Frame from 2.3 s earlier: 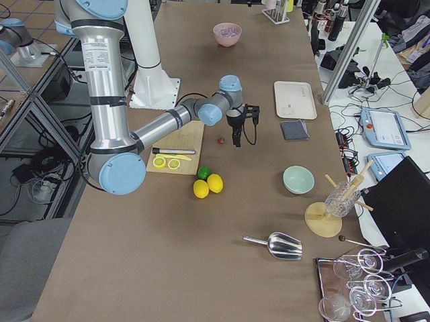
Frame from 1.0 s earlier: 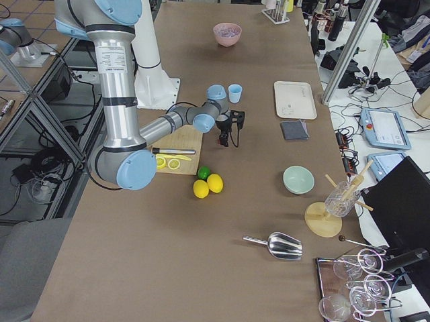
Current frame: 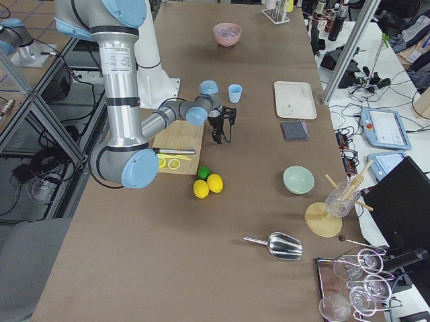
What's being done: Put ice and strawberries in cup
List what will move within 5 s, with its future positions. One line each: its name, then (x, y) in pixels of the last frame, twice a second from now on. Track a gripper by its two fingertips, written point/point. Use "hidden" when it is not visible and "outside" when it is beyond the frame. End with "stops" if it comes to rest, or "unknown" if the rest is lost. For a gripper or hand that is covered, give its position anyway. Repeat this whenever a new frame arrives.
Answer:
red strawberry: (220, 140) (220, 140) (220, 140) (225, 131) (228, 118) (231, 104) (234, 90) hidden hidden hidden hidden
robot's right gripper: (222, 133)/(220, 144) (219, 137)/(218, 142) (219, 138)/(219, 141) (223, 134)/(222, 138) (231, 116)/(230, 119) (236, 96)/(235, 99) (235, 86)/(235, 88) (234, 84)/(233, 87) (235, 82)/(233, 88) (235, 79)/(232, 90) (244, 91)/(241, 102)

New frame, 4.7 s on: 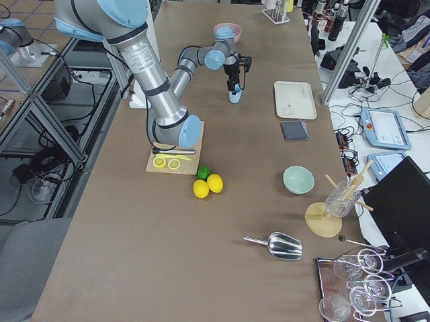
robot's right gripper: (237, 82)/(233, 92) (246, 96)/(244, 107) (250, 119)/(252, 132) (243, 164)/(244, 182) (230, 202)/(231, 224) (218, 210)/(219, 234) (215, 214)/(215, 239) (221, 209)/(220, 234) stops

